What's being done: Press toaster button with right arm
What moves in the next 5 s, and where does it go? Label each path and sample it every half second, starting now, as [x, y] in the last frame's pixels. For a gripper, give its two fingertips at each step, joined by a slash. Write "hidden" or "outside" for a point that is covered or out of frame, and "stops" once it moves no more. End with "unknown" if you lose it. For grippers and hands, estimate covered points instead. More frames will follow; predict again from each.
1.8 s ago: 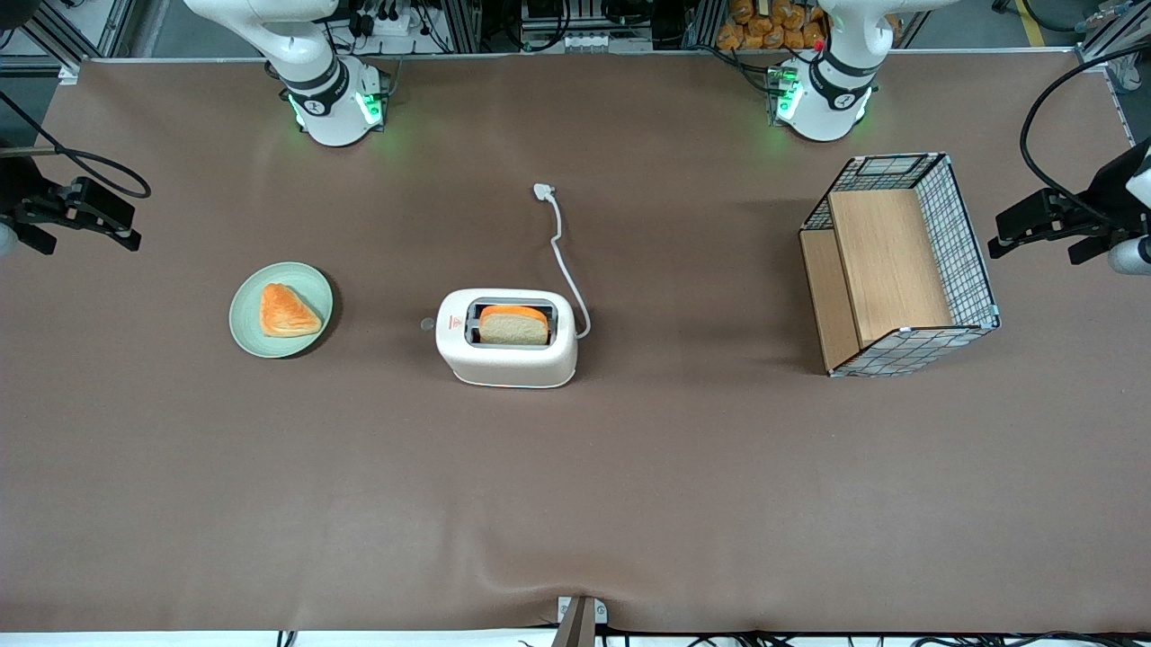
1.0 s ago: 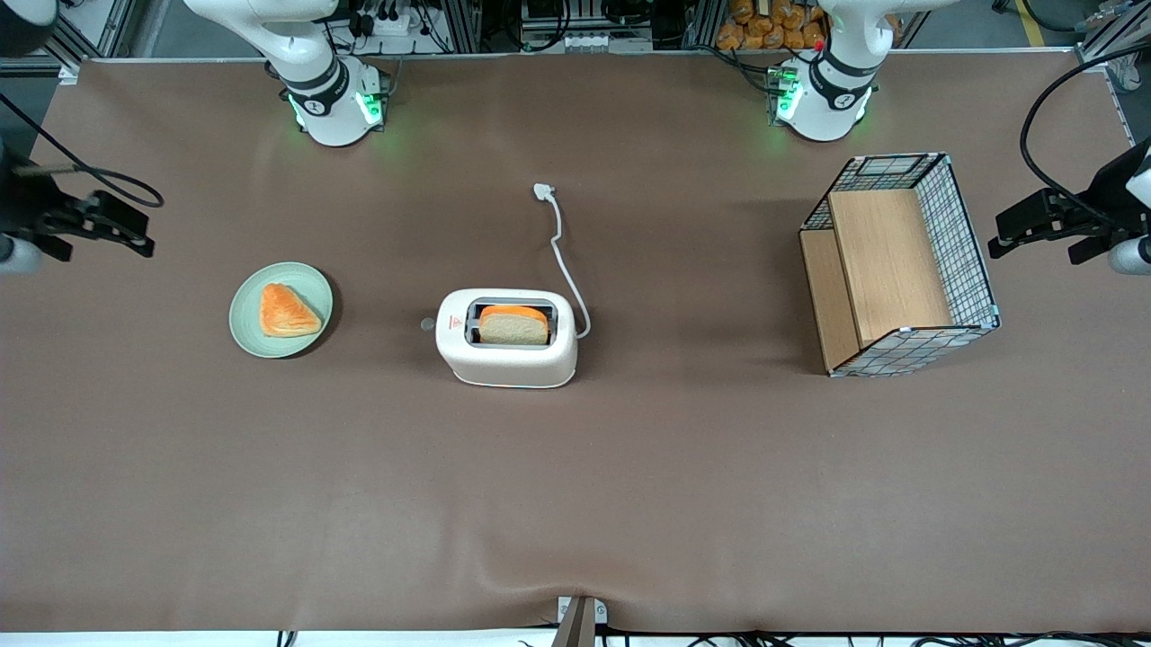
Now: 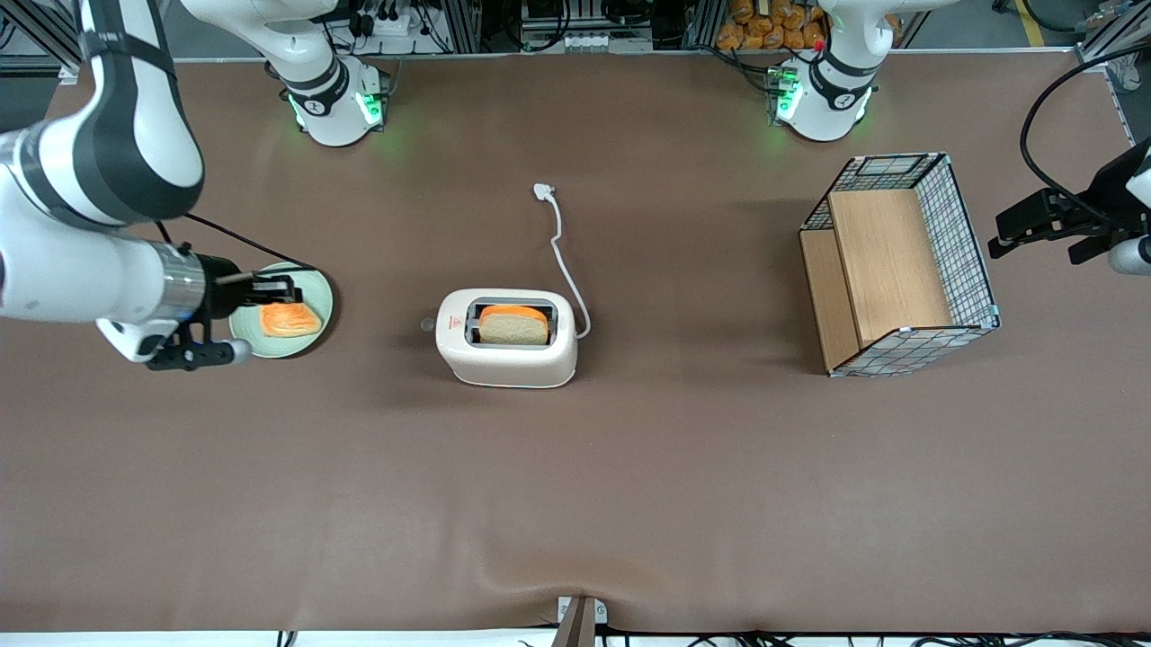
gripper: [291, 296]/[302, 295] [371, 312]/[371, 312] [410, 317]/[411, 317] [425, 318]/[426, 318] [428, 323]/[429, 323] [430, 327]/[431, 327] stops

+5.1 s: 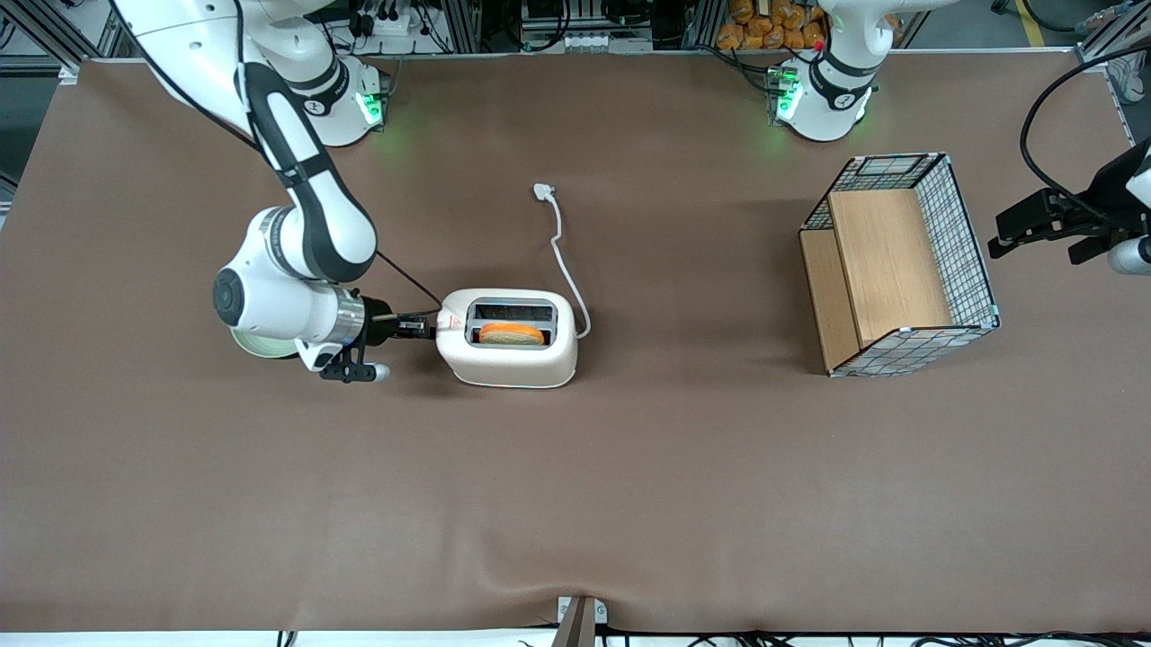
gripper: [432, 333]/[433, 333] [369, 341]/[374, 340] [235, 356]/[281, 350] [138, 331]/[202, 326] [59, 266]/[130, 259] [56, 213]/[125, 206] [53, 218]/[129, 213] [47, 223]/[123, 217] [42, 234]/[119, 230] stops

